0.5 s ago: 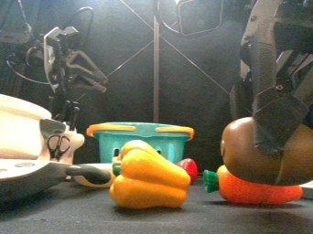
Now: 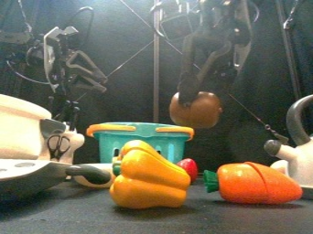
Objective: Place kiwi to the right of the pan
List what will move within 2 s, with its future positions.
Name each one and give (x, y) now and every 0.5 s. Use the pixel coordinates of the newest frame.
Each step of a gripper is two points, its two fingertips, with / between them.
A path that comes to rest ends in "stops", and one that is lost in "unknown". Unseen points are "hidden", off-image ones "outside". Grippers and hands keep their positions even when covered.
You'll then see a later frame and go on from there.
brown toy kiwi: (196, 110) (200, 134) (204, 158) (206, 170) (208, 172)
left gripper: (107, 80)/(105, 90) (105, 80)/(103, 91) (104, 81)/(102, 92) (99, 77)/(97, 87) (98, 77)/(97, 88)
right gripper: (185, 105)/(201, 106) (187, 132)/(209, 134) (189, 159)/(217, 161) (189, 172)/(219, 174) (185, 172)/(224, 175)

